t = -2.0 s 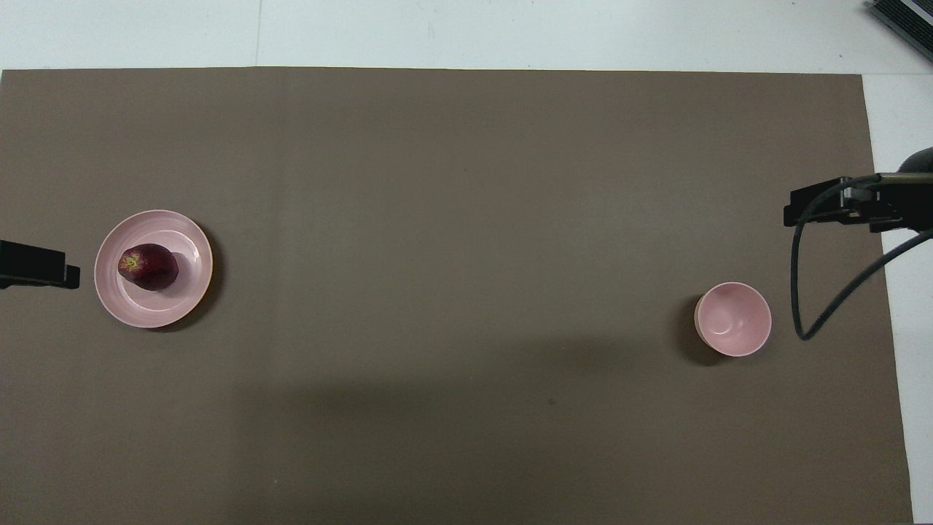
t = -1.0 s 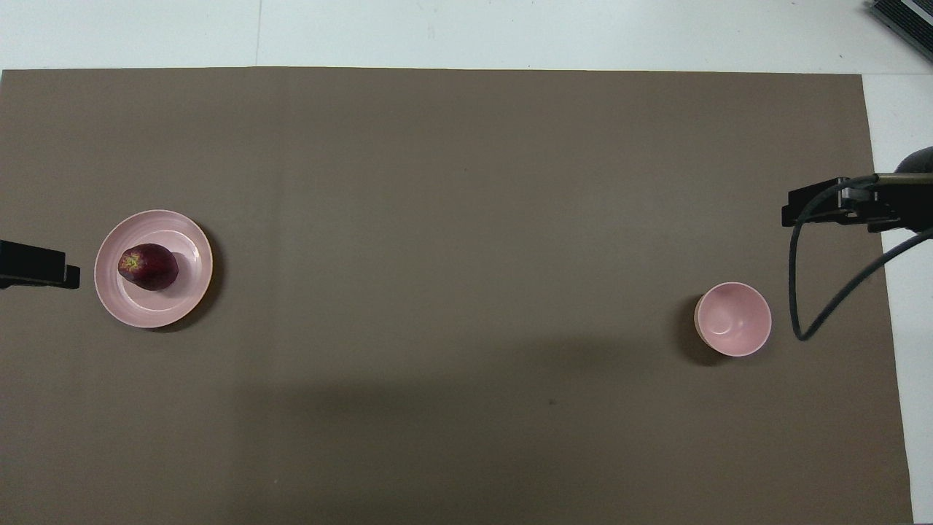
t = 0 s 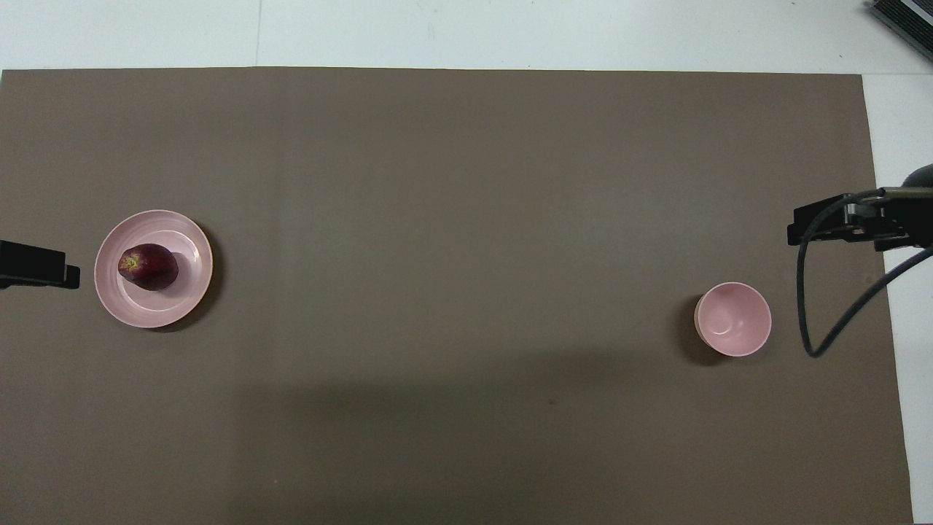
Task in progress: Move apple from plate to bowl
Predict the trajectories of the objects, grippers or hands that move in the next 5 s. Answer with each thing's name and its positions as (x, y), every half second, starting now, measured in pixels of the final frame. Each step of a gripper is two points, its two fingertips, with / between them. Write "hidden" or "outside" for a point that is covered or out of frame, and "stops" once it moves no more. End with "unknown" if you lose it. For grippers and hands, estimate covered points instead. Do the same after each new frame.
robot's left gripper: (69, 277)/outside (69, 277)/outside (69, 277)/outside (69, 277)/outside (69, 277)/outside (70, 278)/outside (100, 252)/(28, 263) (127, 247)/(66, 260) (158, 254)/(103, 266) (158, 254)/(105, 267) (167, 257)/(116, 269)
robot's right gripper: (876, 240)/(794, 235) (876, 241)/(794, 235) (876, 241)/(794, 235) (876, 241)/(793, 235) (872, 242)/(790, 236) (874, 242)/(792, 236) (874, 248)/(792, 243) (874, 251)/(793, 245) (871, 256)/(790, 250) (870, 267)/(789, 262) (856, 279)/(776, 274)

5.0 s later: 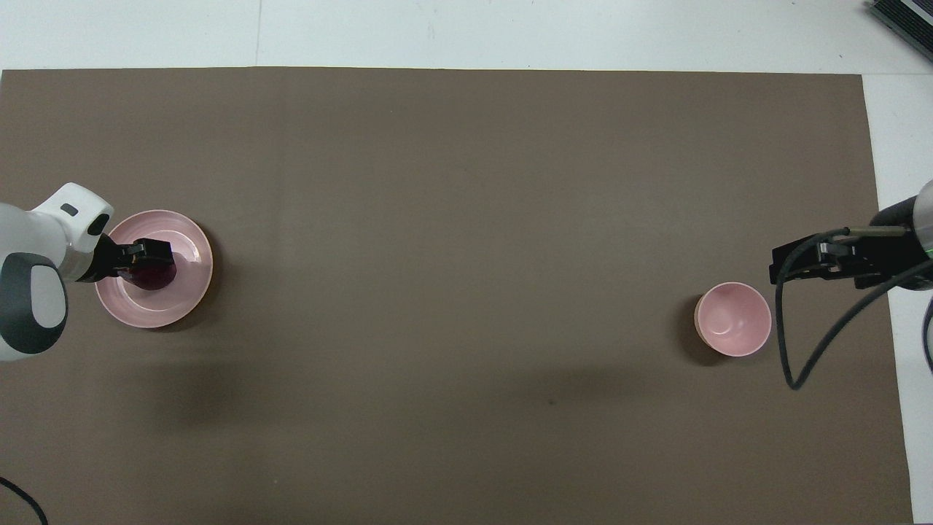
dark red apple: (147, 267) (146, 267) (150, 263) (148, 243) (178, 218) (209, 201) (255, 185) (320, 198) (397, 225) (416, 249) (430, 259)
robot's left gripper: (167, 257)/(116, 269) (165, 261)/(125, 271) (169, 258)/(130, 266) (166, 235)/(128, 246) (195, 207)/(164, 224) (219, 185)/(201, 206) (263, 170)/(255, 190) (331, 189)/(318, 201) (413, 218)/(391, 223) (434, 247)/(409, 248) (447, 257)/(420, 256)
robot's right gripper: (856, 278)/(776, 274) (802, 281)/(730, 277) (729, 292)/(671, 282) (676, 305)/(629, 271) (643, 322)/(596, 277) (640, 320)/(593, 275) (626, 320)/(581, 267) (577, 316)/(542, 250) (517, 302)/(490, 229) (489, 311)/(459, 237) (445, 296)/(430, 214)

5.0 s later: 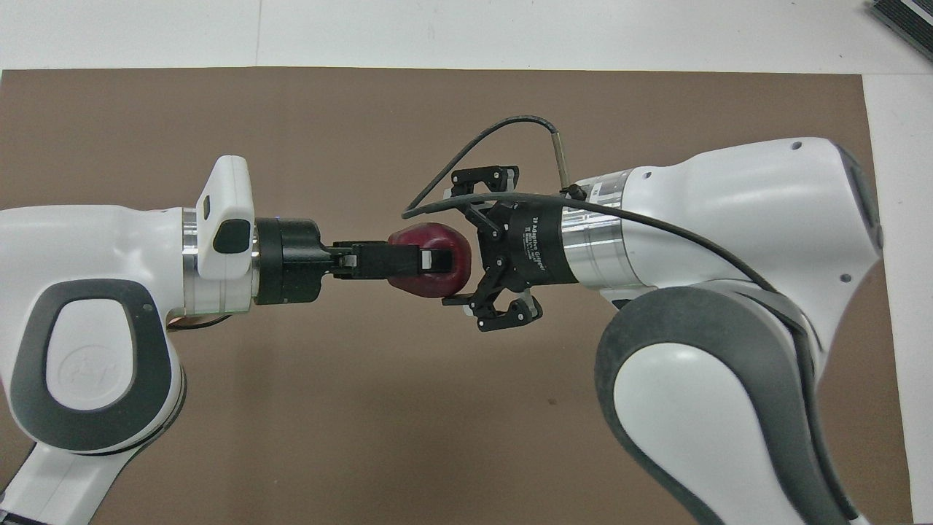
dark red apple: (430, 260) (427, 258) (428, 257) (440, 248) (479, 239) (573, 242) (681, 262) (787, 283) (780, 308) (750, 319) (735, 318)
robot's left gripper: (446, 257)/(420, 256) (444, 253)/(417, 253) (444, 253)/(418, 254) (442, 256)/(404, 261) (409, 241)/(360, 253) (335, 233)/(276, 246) (239, 259)/(168, 266) (161, 269)/(87, 274) (115, 271)/(36, 277) (62, 271)/outside (24, 264)/outside
robot's right gripper: (447, 296)/(431, 213) (433, 292)/(421, 226) (434, 292)/(421, 227) (446, 281)/(435, 216) (485, 272)/(470, 211) (589, 258)/(554, 210) (695, 266)/(643, 242) (815, 273)/(760, 268) (802, 303)/(754, 298) (772, 314)/(728, 309) (759, 315)/(713, 309)

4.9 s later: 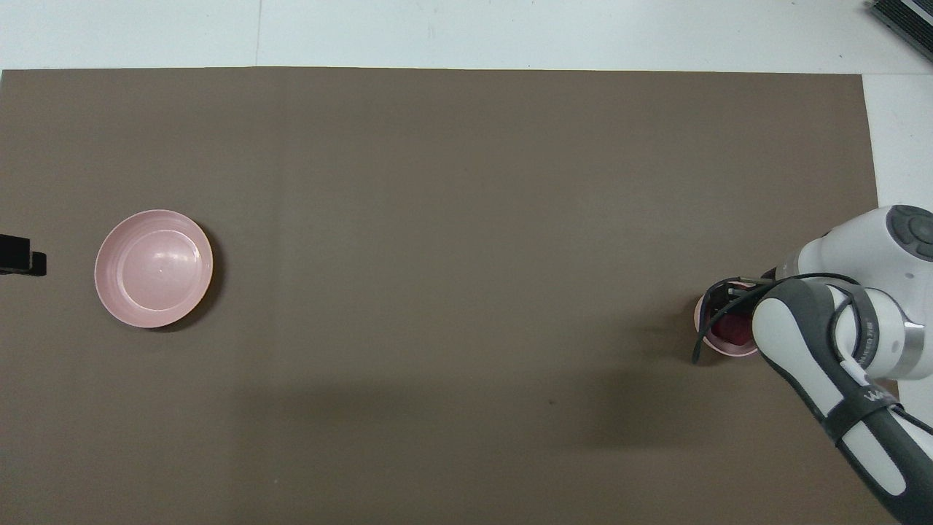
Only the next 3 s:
robot's left gripper: (33, 264)/outside (8, 264)/outside (35, 264)/outside (39, 267)/outside (74, 268)/outside stops
robot's right gripper: (756, 316)/(714, 310) (783, 297)/(726, 291) (853, 249)/(781, 243) (900, 241)/(820, 234) (885, 235)/(805, 231) stops

